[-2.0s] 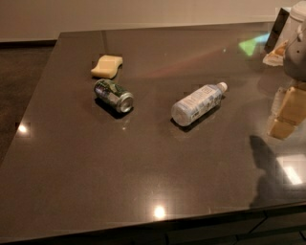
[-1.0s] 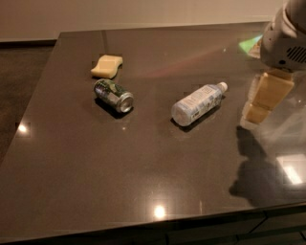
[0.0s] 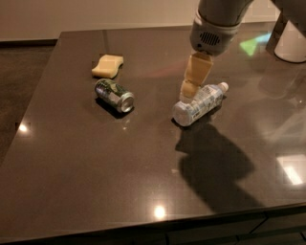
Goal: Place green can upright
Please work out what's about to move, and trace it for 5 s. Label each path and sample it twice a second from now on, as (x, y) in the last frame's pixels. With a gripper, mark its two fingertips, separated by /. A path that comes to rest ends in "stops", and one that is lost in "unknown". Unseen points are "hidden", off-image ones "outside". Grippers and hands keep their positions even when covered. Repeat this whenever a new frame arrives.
robot gripper: (185, 100)/(203, 49) (159, 97)/(183, 51) (138, 98)/(168, 56) (122, 100)/(158, 60) (111, 100)/(150, 63) (101, 100)/(142, 65) (93, 100)/(137, 68) (89, 101)/(132, 73) (90, 103)/(128, 80) (100, 100)/(121, 84) (100, 96)/(120, 81)

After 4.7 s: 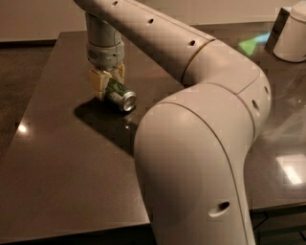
green can: (117, 94) (116, 90) (116, 86) (115, 83) (116, 84) (117, 84) (115, 89) (110, 97) (103, 105) (97, 111) (95, 118)
robot gripper: (101, 100)/(122, 84) (100, 94)/(119, 79) (98, 89)/(116, 73) (97, 86)/(114, 70) (98, 87)/(112, 69) (99, 88)/(112, 69) (97, 92)/(109, 72) (92, 99)/(104, 78) (86, 107)/(98, 83) (82, 115)/(93, 88) (79, 122)/(91, 94)

